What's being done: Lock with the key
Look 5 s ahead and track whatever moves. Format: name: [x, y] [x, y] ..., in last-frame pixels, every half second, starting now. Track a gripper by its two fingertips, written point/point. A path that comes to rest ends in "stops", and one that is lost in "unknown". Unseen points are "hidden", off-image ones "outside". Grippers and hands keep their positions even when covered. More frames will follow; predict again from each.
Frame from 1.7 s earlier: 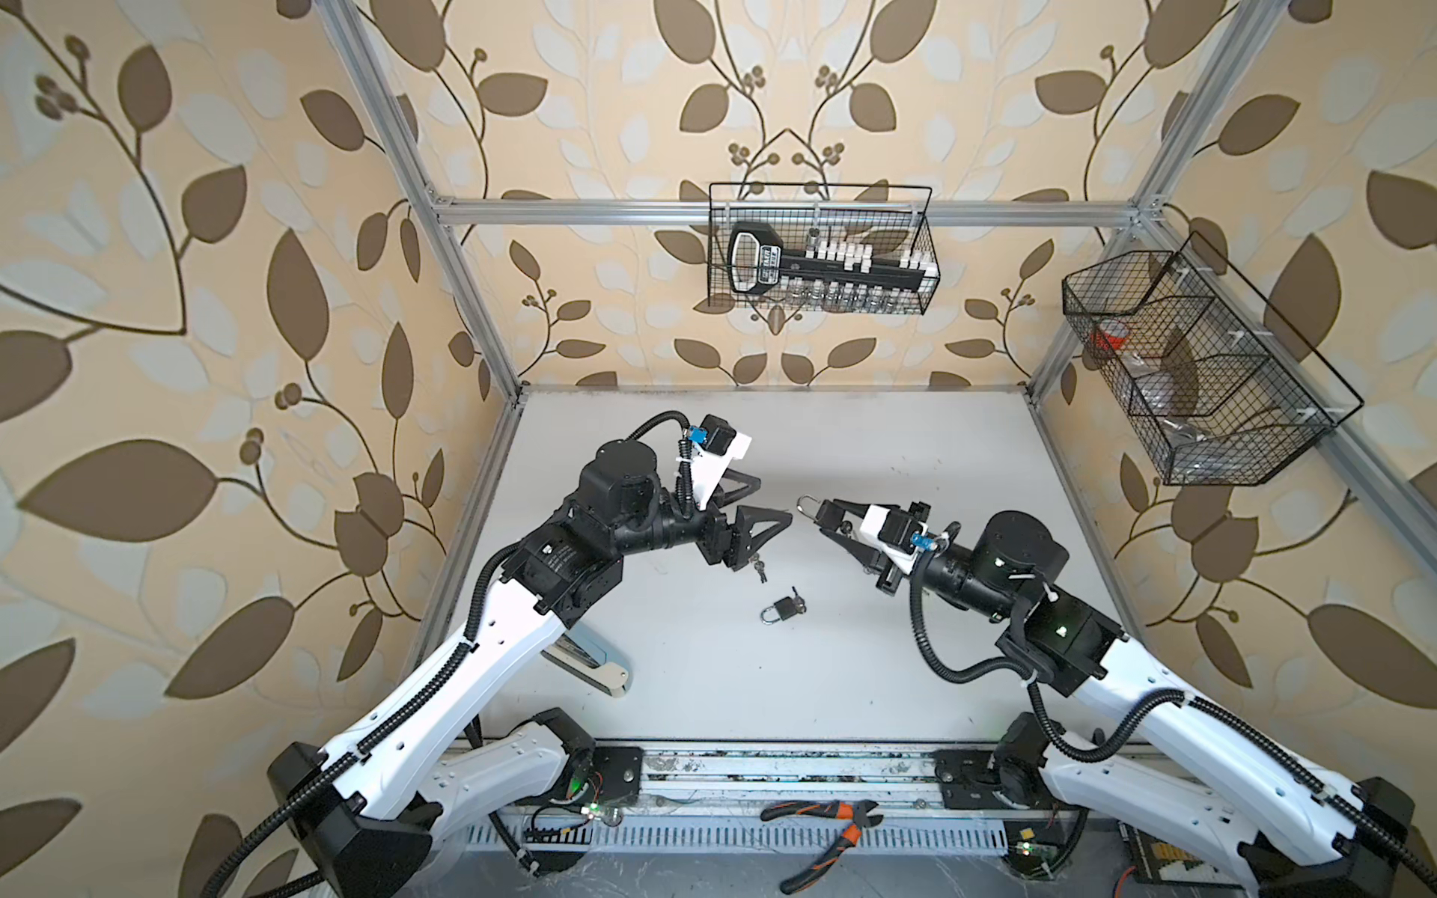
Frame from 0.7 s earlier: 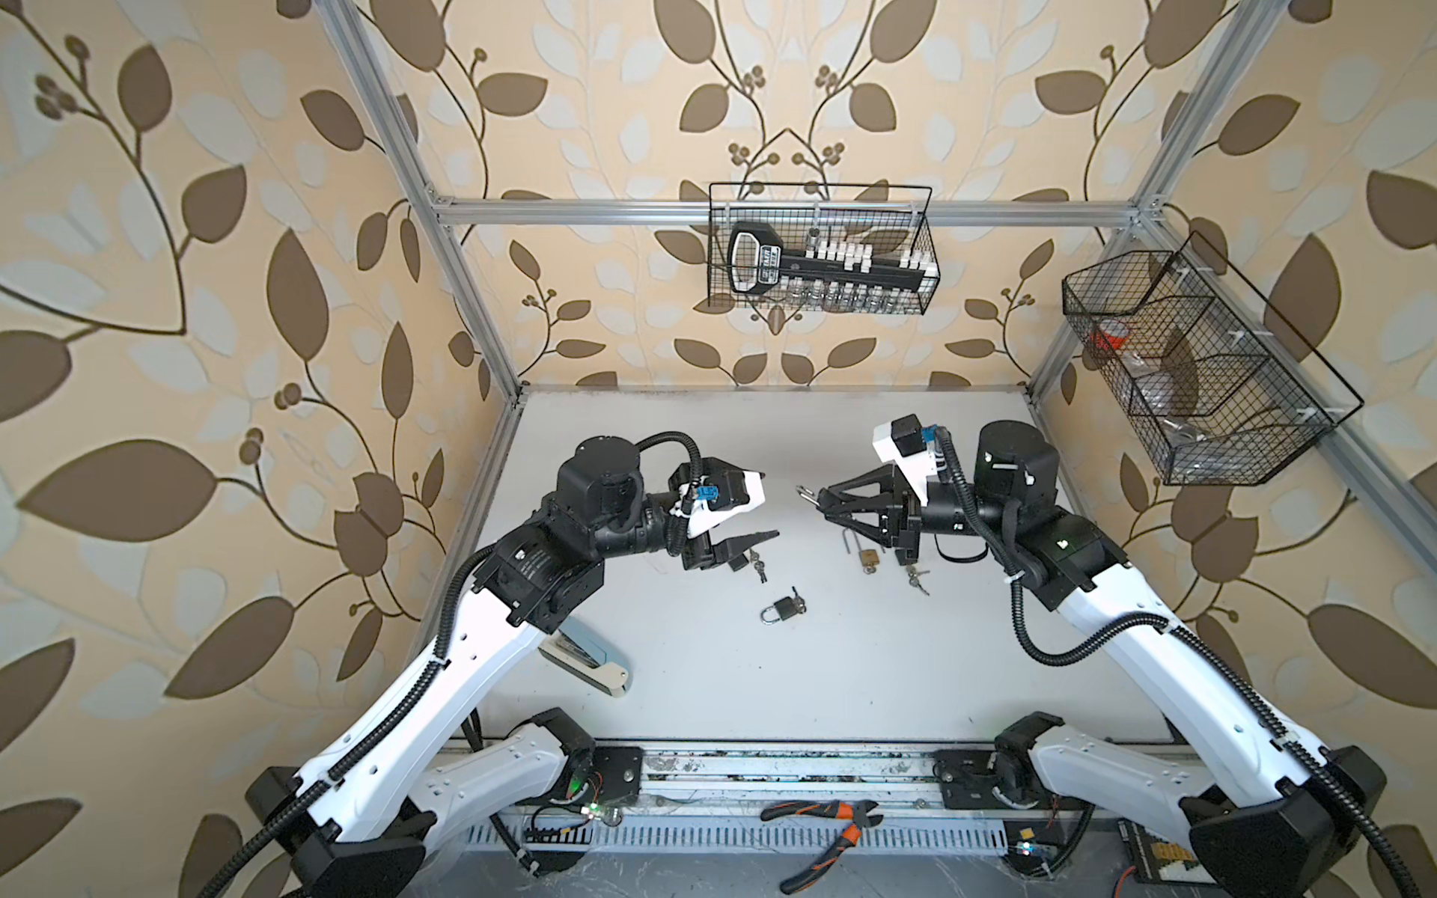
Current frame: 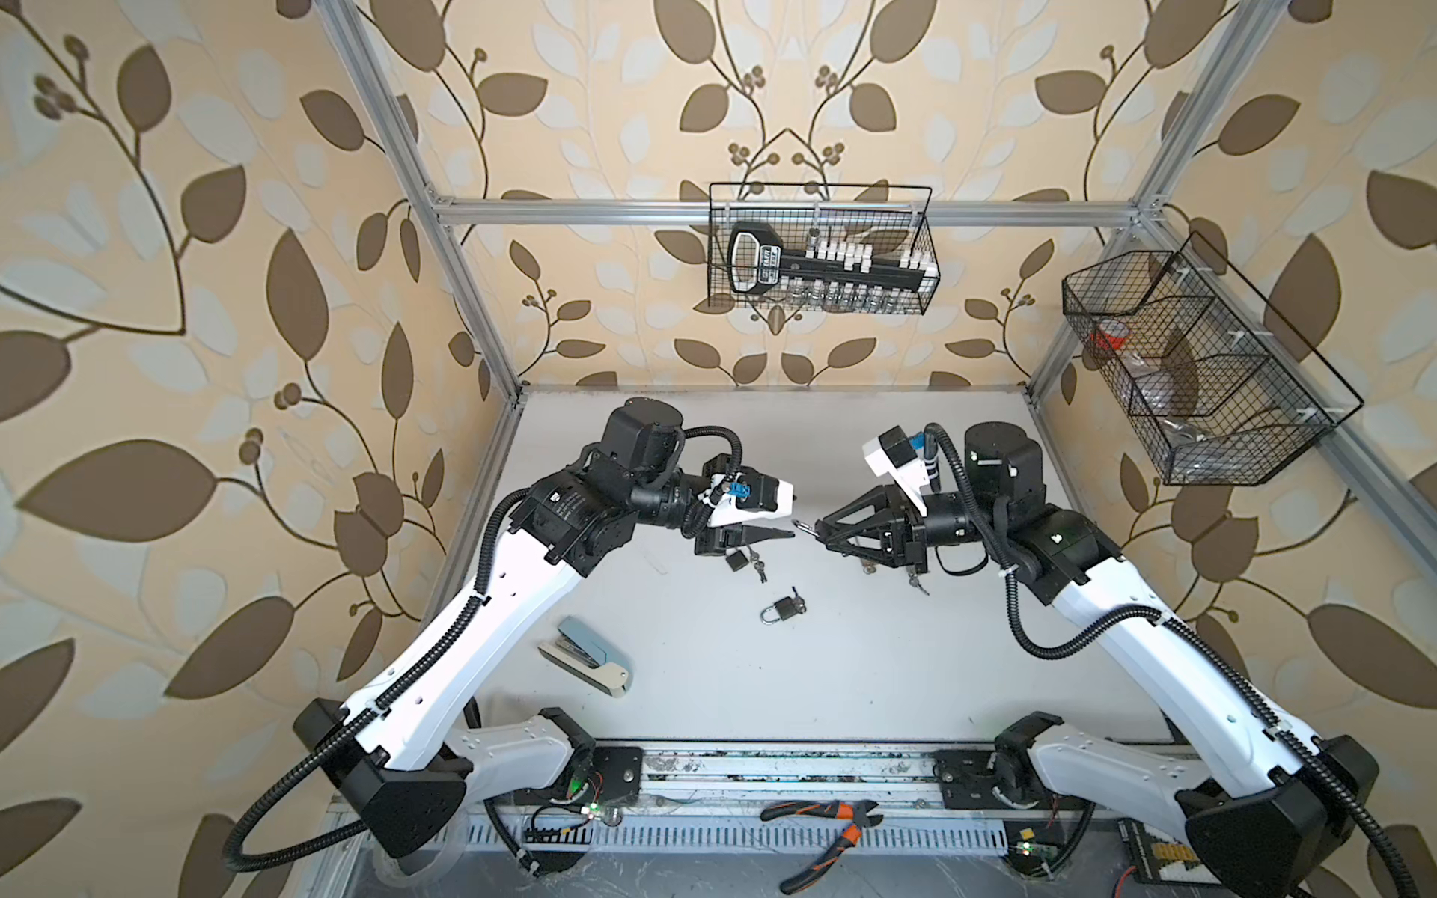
black padlock: [817, 532] [816, 531] [816, 531] [815, 529] [804, 512] [793, 496] [806, 514] stops
small silver key: hidden hidden hidden [840, 539] [828, 518] [817, 496] [833, 514] [836, 517] [837, 519] hidden hidden
robot's left gripper: [794, 502]/[792, 535] [804, 517]/[802, 537] [804, 532]/[803, 534] [804, 514]/[804, 516] [778, 466]/[780, 467] [777, 499]/[778, 500] [790, 515]/[791, 516] [791, 518]/[792, 520] [792, 518]/[793, 520] [788, 509]/[796, 525] [786, 507]/[793, 519]
robot's right gripper: [827, 540]/[825, 525] [826, 541]/[824, 527] [825, 536]/[822, 522] [829, 510]/[842, 478] [849, 481]/[880, 444] [843, 514]/[850, 460] [823, 526]/[822, 480] [815, 526]/[813, 508] stops

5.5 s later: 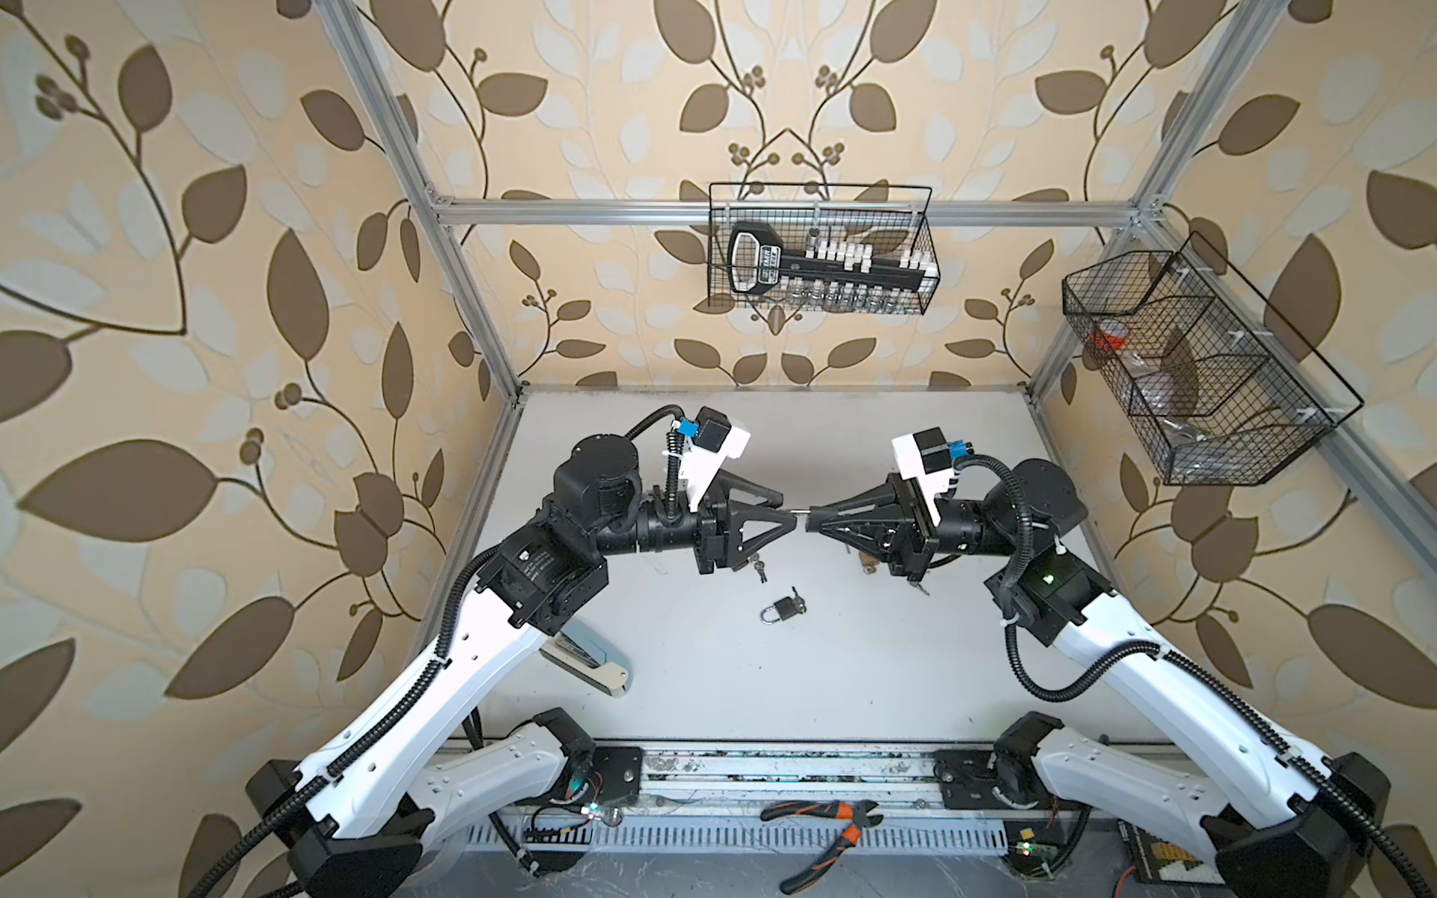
robot's right gripper: [822, 523]/[820, 515] [820, 520]/[819, 513] [819, 515]/[818, 508] [817, 517]/[817, 510] [818, 517]/[817, 510] [818, 517]/[817, 510] [818, 517]/[817, 510] [824, 512]/[823, 487] [854, 504]/[851, 472] [828, 536]/[820, 501] [822, 523]/[818, 499]

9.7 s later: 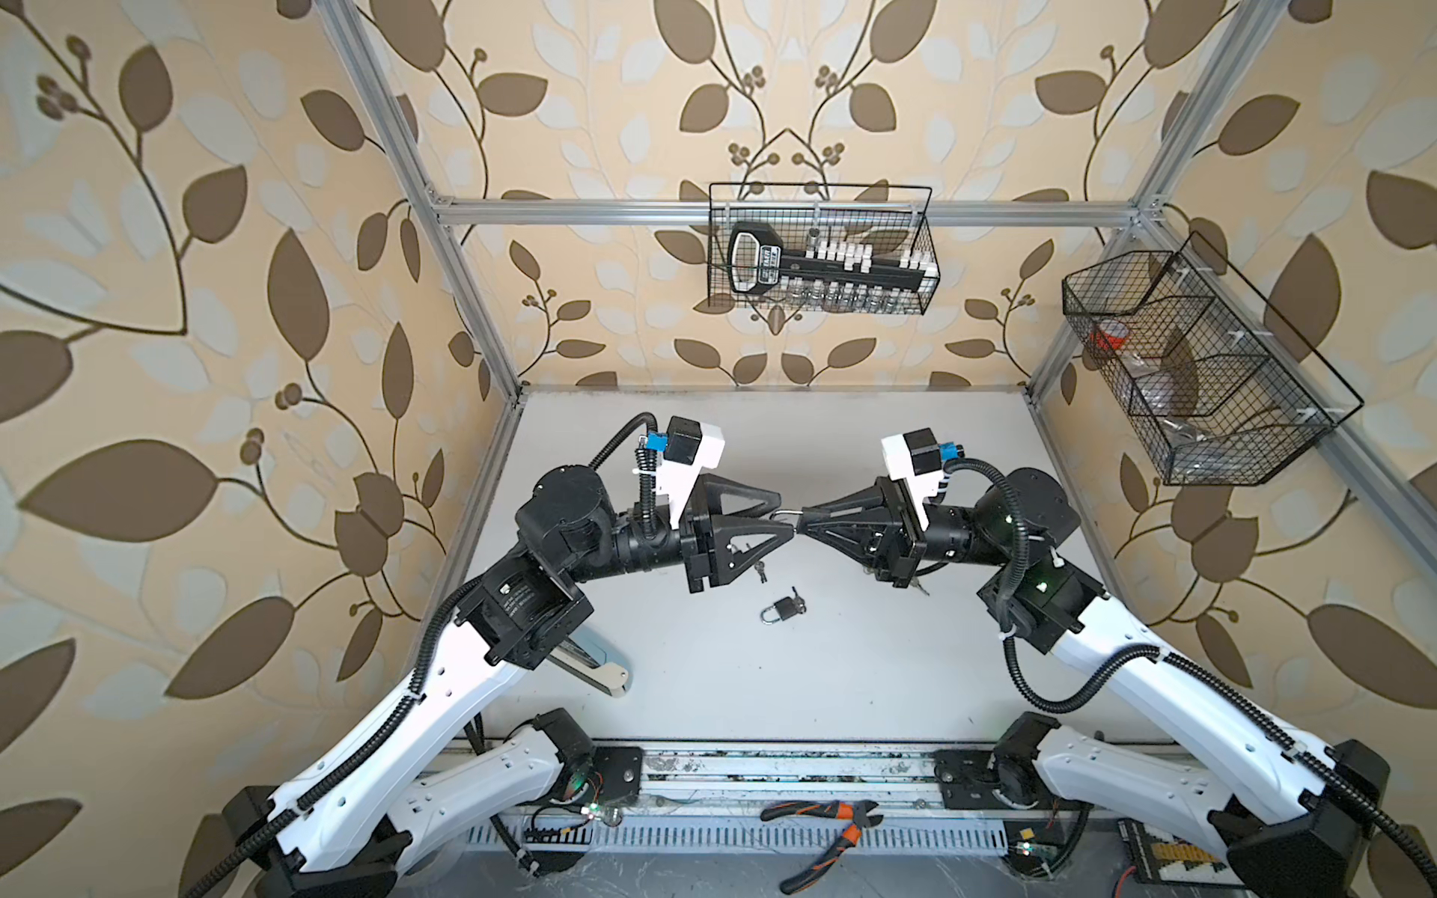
black padlock: [799, 521] [799, 521] [798, 522] [794, 519] [783, 507] [779, 500] [789, 508] [790, 510] [786, 514] [772, 519] [743, 537]
small silver key: hidden hidden hidden hidden [811, 505] [808, 498] [818, 507] [820, 507] [824, 508] [837, 503] [847, 502]
robot's left gripper: [781, 501]/[792, 529] [772, 511]/[784, 536] [776, 518]/[781, 528] [786, 519]/[786, 521] [775, 513]/[776, 515] [764, 501]/[764, 502] [771, 506]/[771, 507] [772, 507]/[773, 508] [769, 510]/[769, 511] [753, 515]/[754, 517] [741, 547]/[742, 548]
robot's right gripper: [807, 524]/[806, 516] [807, 524]/[806, 516] [805, 528]/[804, 520] [792, 525]/[791, 517] [823, 511]/[826, 473] [837, 507]/[832, 482] [824, 512]/[818, 492] [822, 506]/[819, 498] [821, 506]/[821, 505] [850, 498]/[850, 496] [857, 503]/[858, 502]

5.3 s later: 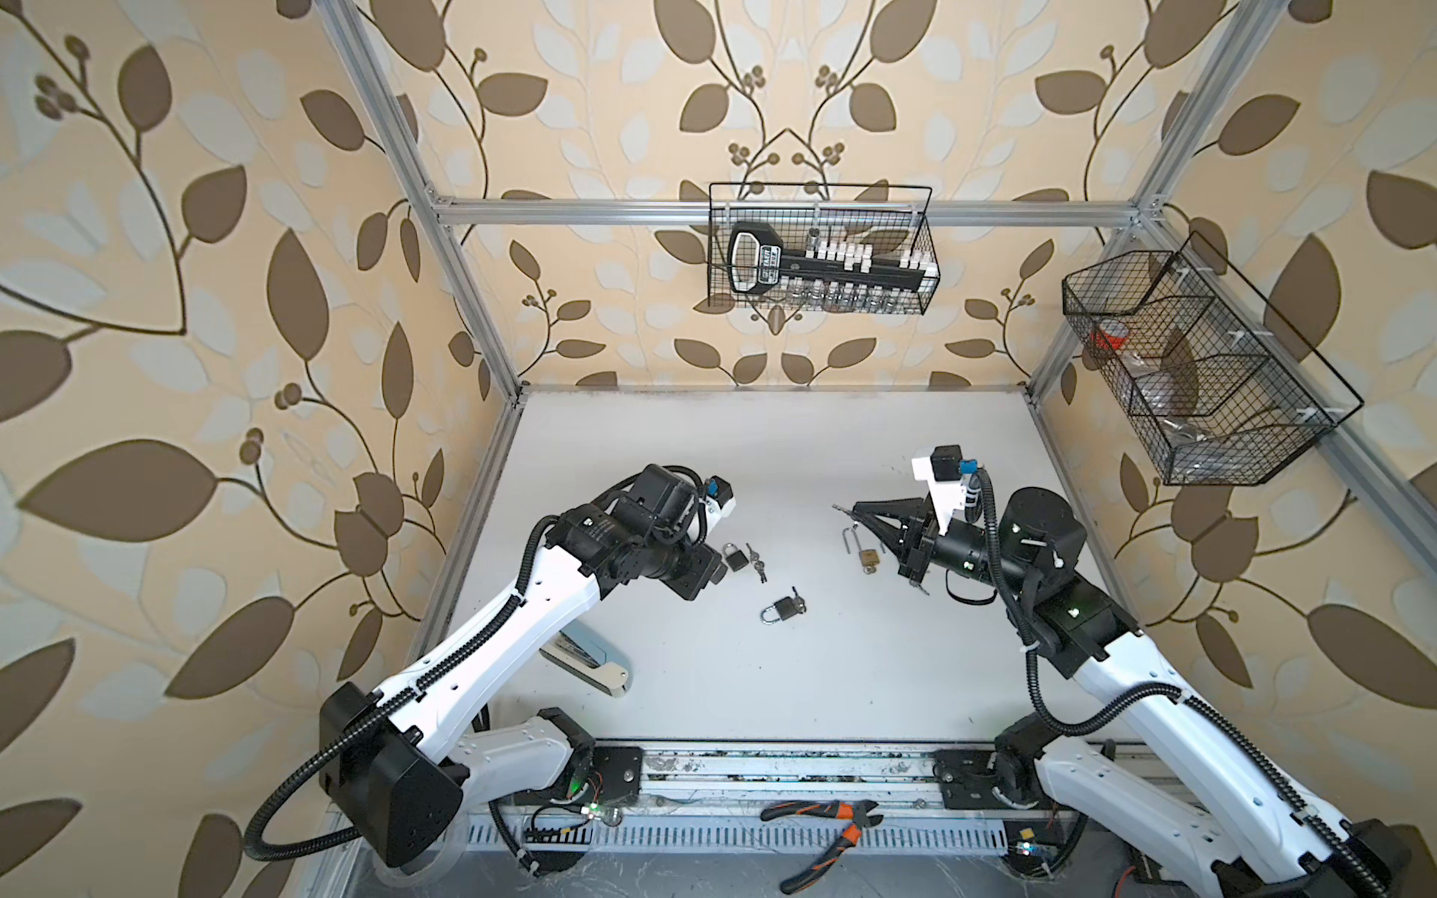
small silver key: [847, 512] [824, 548] [827, 564] [829, 572] [832, 567] hidden [718, 593] [711, 579] stops
robot's left gripper: [710, 567]/[711, 568] [693, 582]/[694, 583] [690, 576]/[691, 577] [684, 575]/[690, 580] [677, 557]/[695, 571] [647, 462]/[700, 473] [604, 535]/[660, 522] [598, 551]/[654, 535] stops
robot's right gripper: [855, 509]/[856, 508] [832, 544]/[832, 543] [838, 564]/[839, 563] [837, 569]/[838, 568] [839, 564]/[840, 563] [793, 600]/[794, 599] [733, 599]/[734, 598] [711, 572]/[712, 572] [708, 567]/[709, 566] [706, 570]/[710, 569] [704, 569]/[724, 558]

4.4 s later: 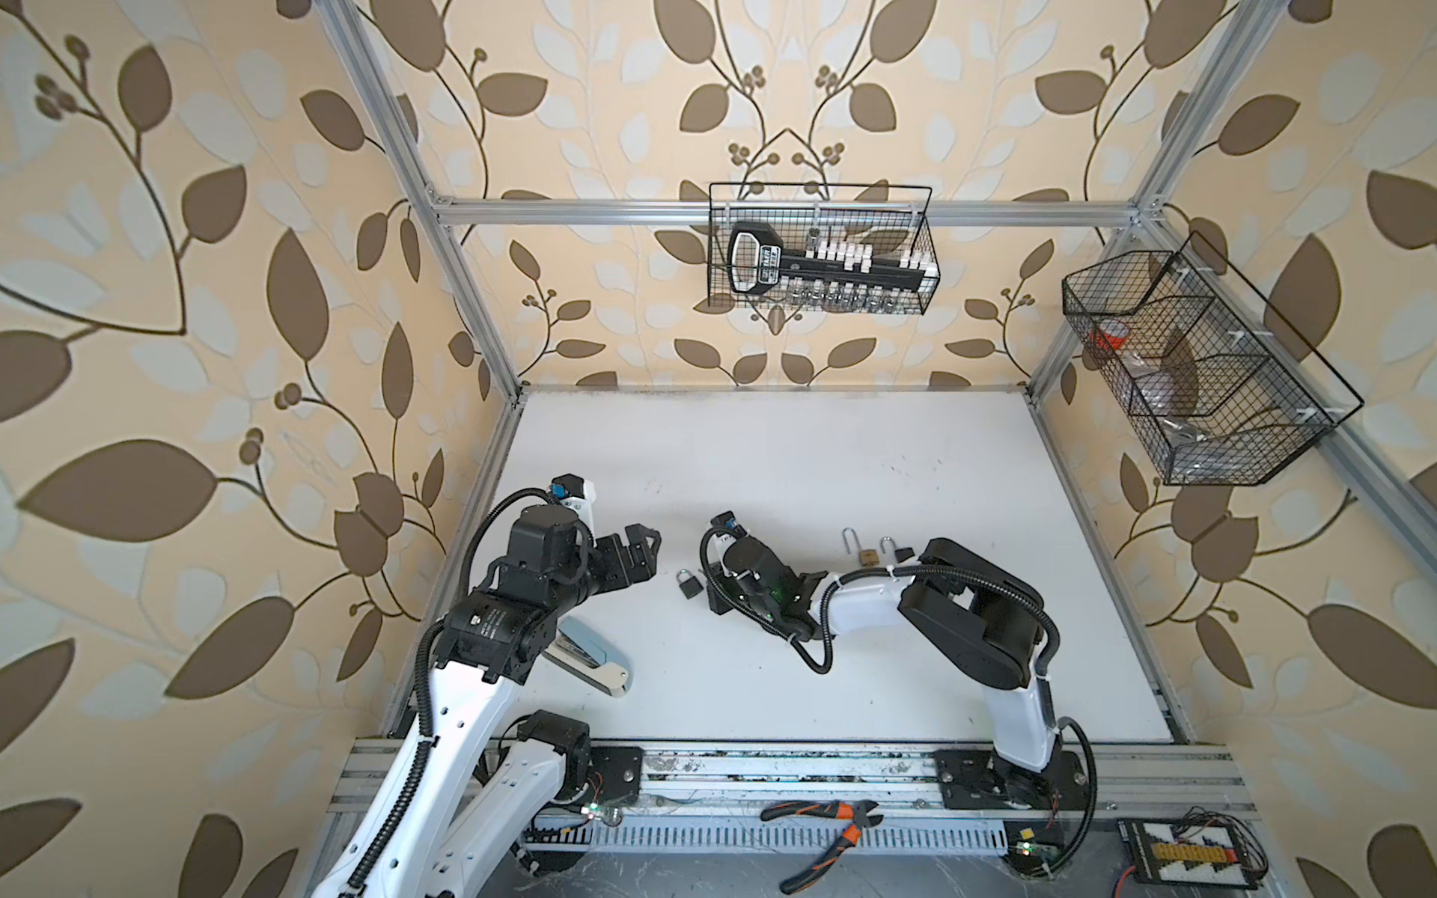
black padlock with inserted keys: hidden hidden [784, 608] [784, 608] [784, 608] [783, 611] [781, 615] hidden [779, 615] [781, 592] [801, 556]
robot's left gripper: [601, 551]/[657, 537] [601, 550]/[657, 536] [631, 565]/[685, 556] [687, 574]/[736, 570] [684, 574]/[731, 569] [684, 578]/[732, 572] [684, 578]/[733, 572] [670, 577]/[720, 570] [662, 579]/[713, 572] [665, 534]/[714, 548] [716, 484]/[757, 539]
robot's right gripper: [707, 569]/[709, 568] [701, 572]/[716, 565] [757, 575]/[786, 555] [793, 591]/[814, 575] [764, 596]/[782, 581] [766, 609]/[784, 597] [773, 630]/[792, 614] [777, 626]/[796, 609] [774, 620]/[789, 607] [775, 608]/[786, 597] [809, 529]/[817, 519]

